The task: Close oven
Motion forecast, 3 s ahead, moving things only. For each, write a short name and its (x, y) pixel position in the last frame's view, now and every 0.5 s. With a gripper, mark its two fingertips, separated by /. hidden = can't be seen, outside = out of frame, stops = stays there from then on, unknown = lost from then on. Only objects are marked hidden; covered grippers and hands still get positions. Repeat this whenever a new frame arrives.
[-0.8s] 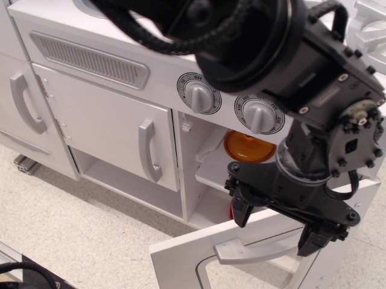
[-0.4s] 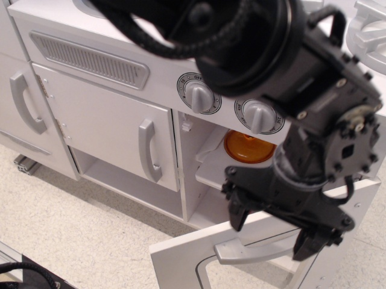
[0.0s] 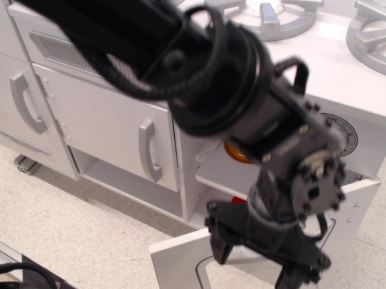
white oven door with window: (258, 269) (257, 267) (255, 262) (255, 235) (257, 216) (259, 209) (261, 205)
black robot gripper: (221, 264)/(281, 288) (202, 286)/(261, 288) (198, 273)/(253, 288) (210, 248)/(262, 260) (222, 229)/(272, 238) (234, 218)/(284, 225) (242, 212)/(291, 217)

